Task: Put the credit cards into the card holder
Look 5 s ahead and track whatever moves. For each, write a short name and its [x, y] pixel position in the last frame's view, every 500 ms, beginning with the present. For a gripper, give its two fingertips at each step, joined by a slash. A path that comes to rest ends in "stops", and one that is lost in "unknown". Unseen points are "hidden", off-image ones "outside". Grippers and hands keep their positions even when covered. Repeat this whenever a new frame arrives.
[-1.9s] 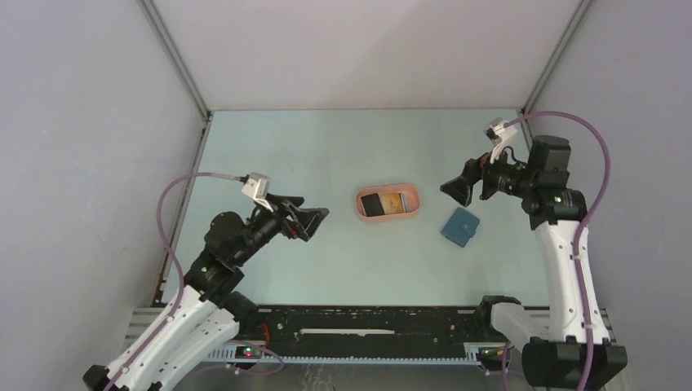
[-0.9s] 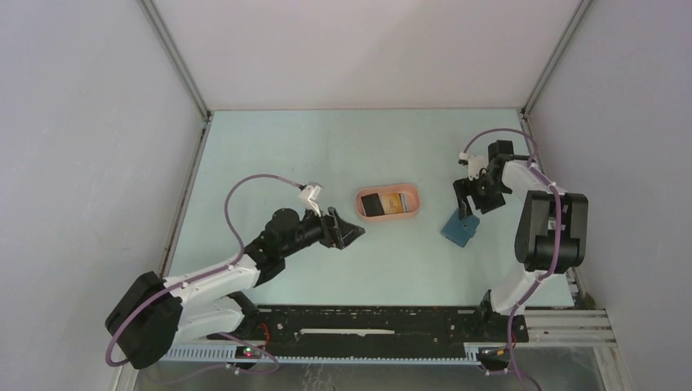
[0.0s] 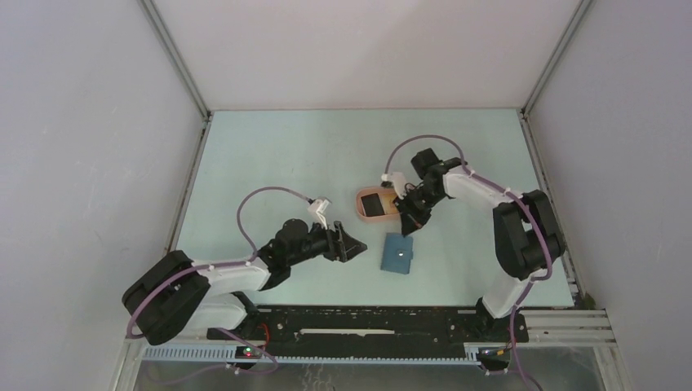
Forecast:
blue card holder: [397, 253] [384, 249] [379, 253] stops
robot's left gripper: [352, 241]/[366, 246] [351, 251]/[363, 258] [361, 249]/[371, 263] [370, 241]/[379, 258] [377, 248]/[377, 248] [372, 240]/[372, 240] [372, 238]/[372, 237] [369, 240]/[369, 240] stops
robot's right gripper: [403, 235]/[403, 235] [382, 244]/[382, 244] [380, 242]/[380, 242] [378, 245]/[378, 245] [382, 246]/[381, 235] [383, 247]/[387, 231] [377, 247]/[382, 234] [377, 248]/[382, 237] [378, 245]/[382, 238] [381, 240]/[381, 240] [390, 231]/[390, 231]

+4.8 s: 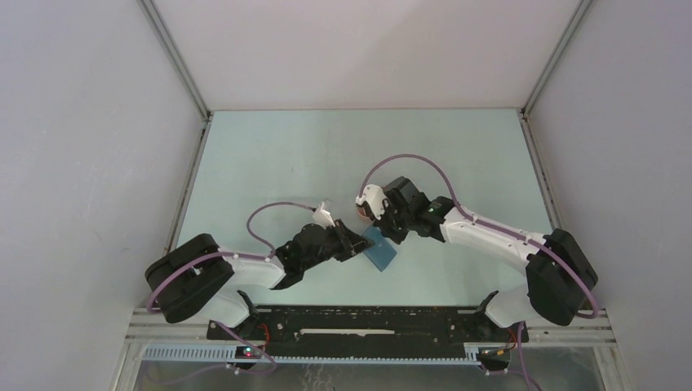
blue card holder: [377, 248] [377, 252] [376, 255] [372, 257] [368, 259] [366, 259] stops
robot's left gripper: [372, 243]/[372, 243] [370, 249]/[373, 248] [347, 237]/[357, 235] [350, 243]/[365, 243] [349, 252]/[367, 252] [352, 250]/[375, 251] [345, 249]/[365, 250] [335, 247]/[353, 247] [324, 257]/[339, 257] stops
robot's right gripper: [385, 233]/[385, 233] [393, 240]/[393, 240] [397, 244]/[397, 244] [386, 244]/[386, 244] [382, 247]/[382, 247] [382, 247]/[382, 247] [385, 244]/[385, 244] [395, 236]/[395, 236] [400, 239]/[400, 239] [387, 231]/[390, 226] [385, 246]/[385, 246]

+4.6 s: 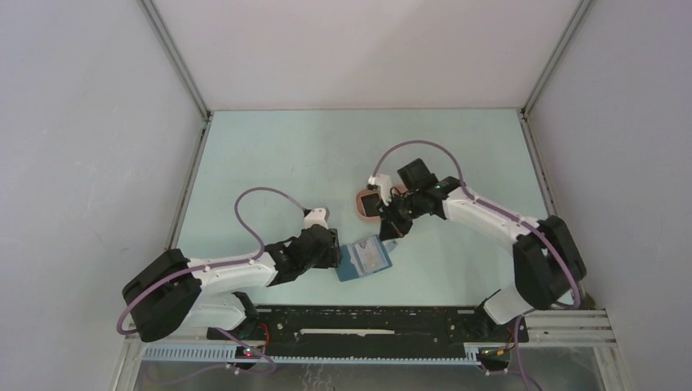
robot's left gripper: [326, 253]/[340, 254] [328, 253]/[341, 254] [331, 253]/[344, 253] [332, 254]/[343, 253] [337, 254]/[345, 254] [340, 256]/[347, 255] [339, 256]/[351, 255] [333, 255]/[349, 252] [332, 256]/[343, 253] [328, 253]/[336, 252] [321, 245]/[333, 245]
robot's right gripper: [381, 238]/[381, 238] [384, 249]/[384, 249] [374, 253]/[374, 253] [372, 251]/[374, 250] [371, 257]/[375, 255] [366, 257]/[369, 256] [357, 255]/[360, 255] [350, 257]/[353, 258] [347, 260]/[349, 261] [355, 255]/[356, 255] [361, 253]/[363, 251]

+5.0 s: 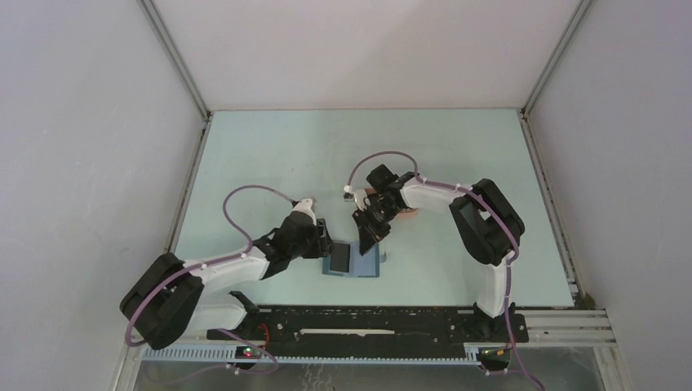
robot's left gripper: [321, 245]/[333, 245] [319, 232]/[331, 233] [337, 245]/[341, 246] [336, 251]/[341, 251] [314, 218]/[335, 222] [309, 203]/[334, 207] [334, 205]/[353, 204] [351, 207]/[362, 207] [357, 209]/[361, 208] stops
robot's right gripper: [361, 253]/[363, 251] [358, 252]/[360, 250] [364, 253]/[364, 253] [366, 252]/[367, 251] [380, 200]/[390, 178] [375, 193]/[390, 190] [368, 199]/[382, 198] [367, 200]/[381, 199] [363, 202]/[377, 201] [365, 198]/[376, 200] [364, 198]/[371, 200]

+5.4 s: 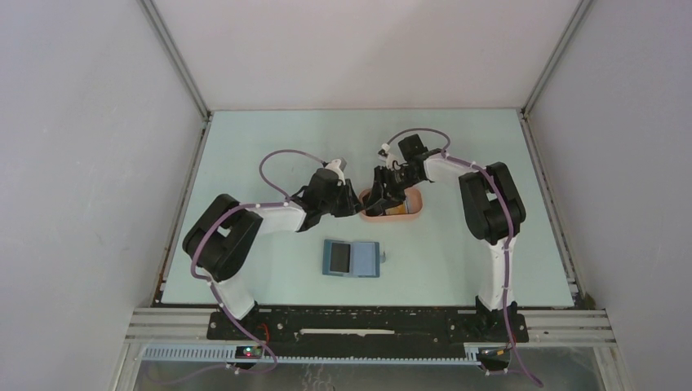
black credit card: [374, 204] [374, 203] [374, 202] [375, 202] [376, 202] [377, 201] [379, 201] [384, 200] [383, 204] [373, 213] [368, 217]
robot's left gripper: [359, 208]/[363, 207] [360, 208]/[364, 208] [360, 208]/[364, 208] [360, 208]/[364, 208] [359, 209]/[364, 208] [359, 209]/[364, 209] [358, 203]/[366, 202] [349, 195]/[361, 196] [348, 206]/[356, 213] [361, 211]/[364, 214] [365, 214]/[365, 214]
robot's right gripper: [366, 208]/[374, 210] [370, 205]/[376, 207] [375, 202]/[380, 204] [379, 203]/[379, 203] [384, 203]/[384, 203] [386, 203]/[386, 203] [391, 202]/[391, 202] [401, 188]/[401, 188] [385, 208]/[385, 208] [379, 214]/[379, 214] [377, 217]/[377, 217]

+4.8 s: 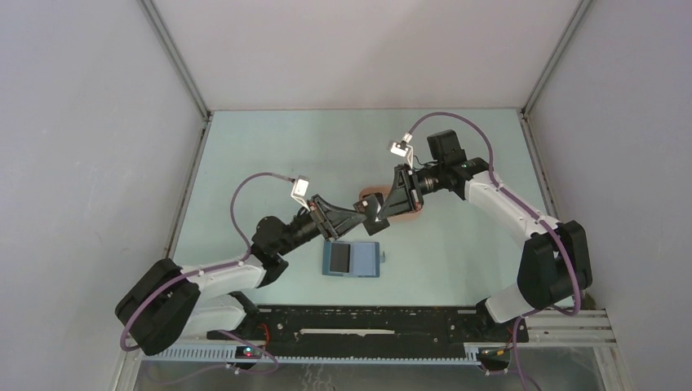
black credit card: [372, 215] [361, 222] [343, 246] [339, 254] [340, 256] stops
robot's left gripper: [365, 214]/[365, 215] [358, 217]/[358, 217] [337, 246]/[337, 246] [333, 249]/[333, 249] [336, 250]/[336, 250] [338, 251]/[338, 251] [340, 250]/[340, 250] [340, 254]/[340, 254] stops
robot's right gripper: [377, 216]/[377, 216] [382, 217]/[381, 210] [376, 258]/[374, 251] [370, 263]/[369, 257] stops

